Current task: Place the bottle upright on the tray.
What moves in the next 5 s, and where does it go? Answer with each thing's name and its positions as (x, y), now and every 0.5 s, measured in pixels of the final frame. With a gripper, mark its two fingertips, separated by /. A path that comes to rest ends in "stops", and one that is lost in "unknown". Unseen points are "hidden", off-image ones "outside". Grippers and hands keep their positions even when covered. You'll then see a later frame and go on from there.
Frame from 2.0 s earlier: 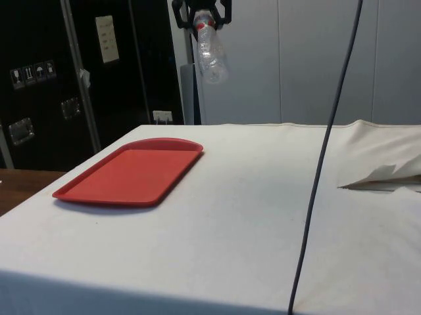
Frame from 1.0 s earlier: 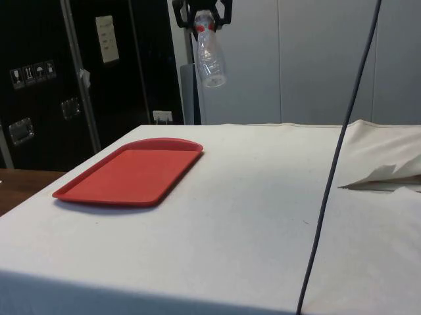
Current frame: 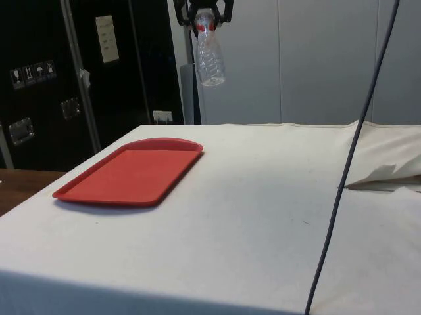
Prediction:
clear plastic water bottle: (207, 42) (207, 41) (205, 43) (201, 45) (192, 47) (183, 50) (176, 51) (171, 54) (167, 59) (162, 64) (153, 67)
black two-finger gripper: (197, 37)/(214, 33) (197, 37)/(214, 33) (195, 38)/(212, 34) (189, 41)/(208, 37) (181, 44)/(198, 39) (172, 47)/(190, 42) (166, 49)/(184, 44) (162, 53)/(180, 47) (159, 59)/(176, 53) (155, 65)/(171, 58) (146, 68)/(162, 62)

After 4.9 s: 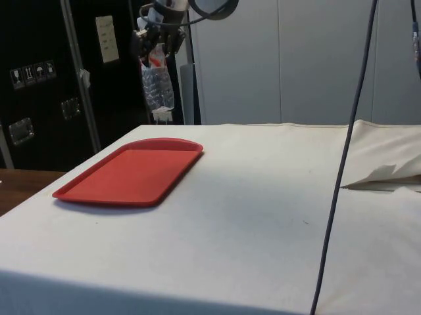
clear plastic water bottle: (154, 66) (149, 70) (145, 75) (140, 81) (135, 88) (131, 92) (131, 94) (128, 99) (126, 107) (124, 116) (121, 123)
black two-finger gripper: (147, 67)/(163, 61) (141, 70)/(157, 64) (137, 75)/(153, 70) (132, 82)/(148, 76) (127, 89)/(143, 83) (123, 93)/(138, 87) (123, 94)/(138, 89) (120, 99)/(136, 94) (118, 108)/(134, 102) (116, 116)/(131, 111) (113, 124)/(129, 118)

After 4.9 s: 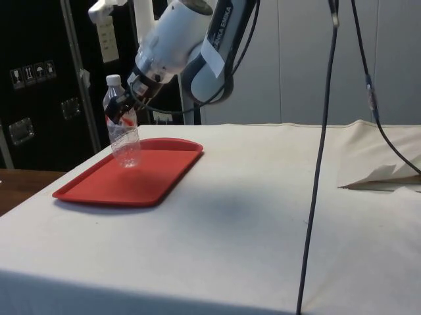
clear plastic water bottle: (122, 122) (118, 127) (116, 130) (116, 131) (118, 133) (118, 133) (114, 132) (110, 133) stops
black two-finger gripper: (114, 123)/(130, 117) (111, 128)/(127, 122) (109, 131)/(125, 125) (109, 131)/(125, 125) (110, 133)/(126, 127) (110, 133)/(126, 127) (105, 135)/(129, 126) (102, 136)/(131, 125) (100, 133)/(131, 122) (98, 130)/(129, 120) (97, 121)/(128, 112)

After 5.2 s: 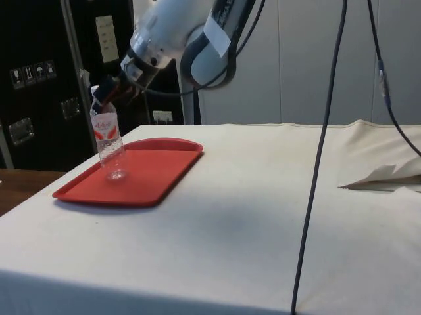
black two-finger gripper: (96, 113)/(126, 104) (93, 87)/(122, 81) (91, 69)/(119, 64) (87, 49)/(116, 47) (84, 32)/(114, 33) (85, 32)/(116, 33) (87, 36)/(120, 37) (94, 41)/(127, 40) (104, 46)/(136, 43) (114, 50)/(145, 47) (122, 53)/(153, 50)

